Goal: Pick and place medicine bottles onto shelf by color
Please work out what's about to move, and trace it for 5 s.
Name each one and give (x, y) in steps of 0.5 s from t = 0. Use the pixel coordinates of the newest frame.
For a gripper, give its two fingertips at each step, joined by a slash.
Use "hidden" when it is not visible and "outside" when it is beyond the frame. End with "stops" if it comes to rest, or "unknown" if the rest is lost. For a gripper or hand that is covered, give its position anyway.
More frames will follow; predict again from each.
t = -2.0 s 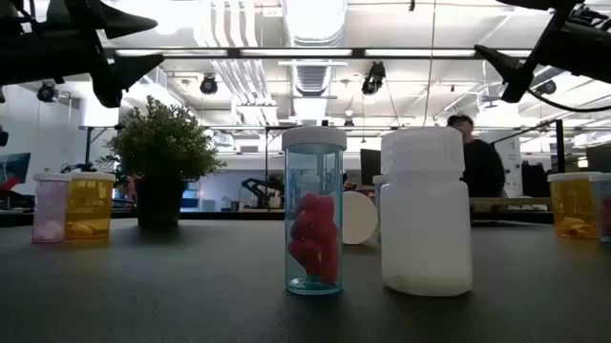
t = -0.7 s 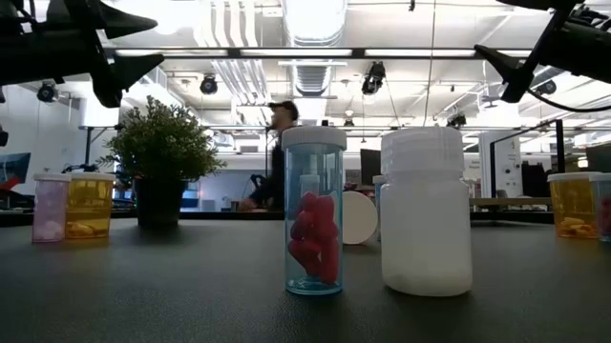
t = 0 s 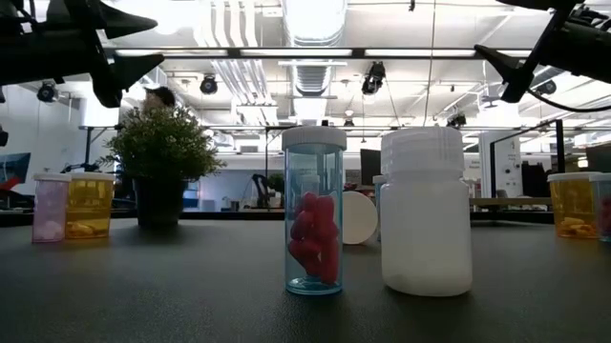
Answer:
right gripper: (475, 46)/(496, 0) (475, 46)/(496, 0) (475, 46)/(496, 0) (476, 44)/(498, 0) (487, 15)/(508, 0) (487, 27)/(493, 0) (474, 67)/(460, 32) (488, 115)/(451, 96) (500, 116)/(448, 108) (552, 105)/(482, 111) (608, 125)/(525, 135)

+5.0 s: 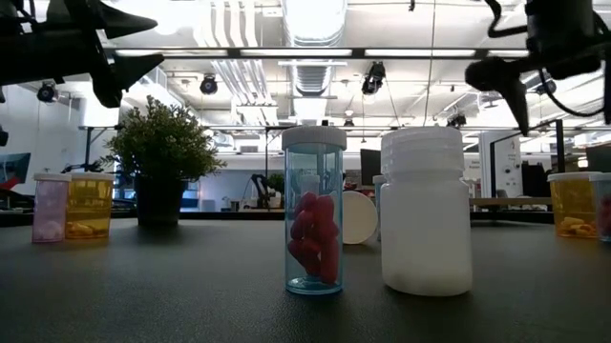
amber pill bottle with white cap: (576, 205) (576, 205) (574, 205) (566, 205) (556, 196) (521, 170) (481, 140) (470, 161) (465, 174) (466, 179) (465, 182)
right gripper: (608, 125)/(525, 135) (609, 153)/(531, 160) (609, 182)/(529, 188) (594, 192)/(531, 195) (579, 189)/(529, 192) (538, 162)/(500, 166) (489, 130)/(466, 134) (475, 153)/(461, 155) (468, 167)/(457, 166) (468, 171)/(456, 170) (467, 175)/(455, 173)

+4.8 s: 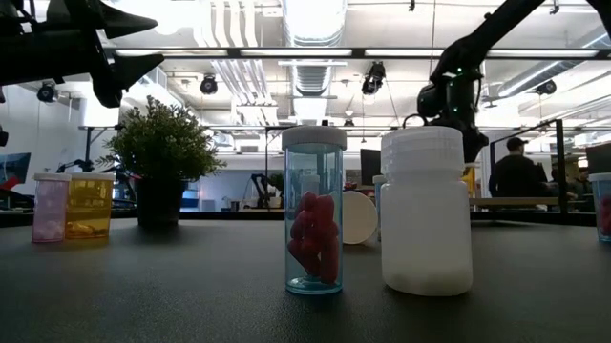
right gripper: (468, 174)/(455, 172) (466, 176)/(453, 174) (467, 176)/(454, 174) (465, 176)/(453, 174) (463, 175)/(451, 173) (461, 174)/(450, 172) (465, 175)/(454, 173) (466, 175)/(453, 173) (465, 175)/(450, 173) (464, 174)/(443, 170) (454, 155)/(431, 149)

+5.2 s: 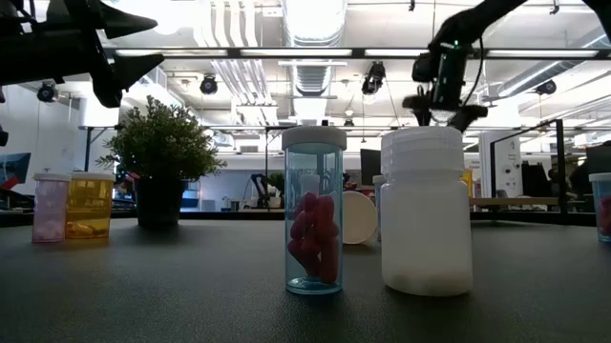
blue bottle with red pills: (608, 208) (608, 208) (608, 208) (608, 208) (608, 208) (608, 208) (608, 208) (608, 208) (608, 208) (608, 208) (596, 196)
right gripper: (449, 143)/(425, 137) (431, 107)/(404, 101) (422, 86)/(391, 81) (417, 67)/(382, 55) (481, 61)/(439, 58) (562, 57)/(514, 69) (609, 75)/(559, 93) (609, 124)/(561, 136) (609, 173)/(563, 180) (609, 193)/(571, 198) (600, 183)/(568, 186)

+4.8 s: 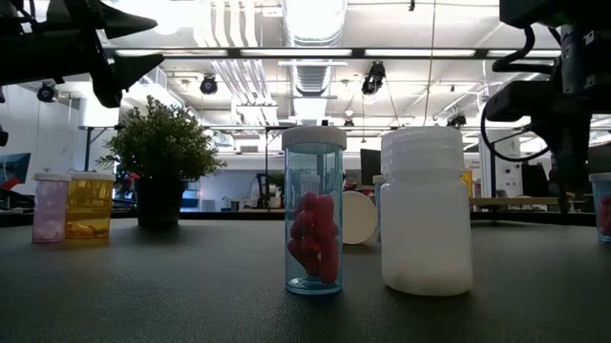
blue bottle with red pills: (608, 208) (577, 178) (545, 148) (501, 135) hidden hidden hidden hidden hidden hidden hidden
right gripper: (609, 194)/(579, 198) (584, 165)/(553, 168) (557, 136)/(527, 139) (512, 127)/(488, 129) (466, 143)/(447, 144) (444, 165)/(428, 164) (444, 173)/(430, 172) (440, 176)/(426, 175) (439, 177)/(423, 176) (442, 175)/(420, 175) (447, 149)/(421, 149)

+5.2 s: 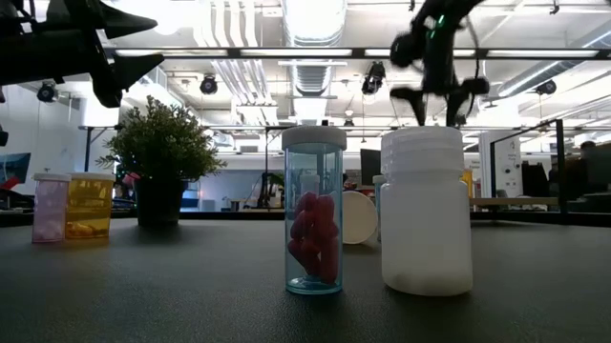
small pink pill bottle: (310, 202) (310, 202) (310, 202) (310, 202) (310, 202) (311, 202) (312, 202) (319, 187) (351, 133) hidden hidden
right gripper: (449, 132)/(423, 132) (469, 118)/(436, 118) (489, 103)/(450, 104) (437, 127)/(397, 128) (362, 149)/(326, 146) (338, 167)/(307, 164) (327, 183)/(301, 183) (328, 171)/(308, 170) (360, 121)/(342, 120) (403, 114)/(386, 114) (427, 136)/(410, 136)

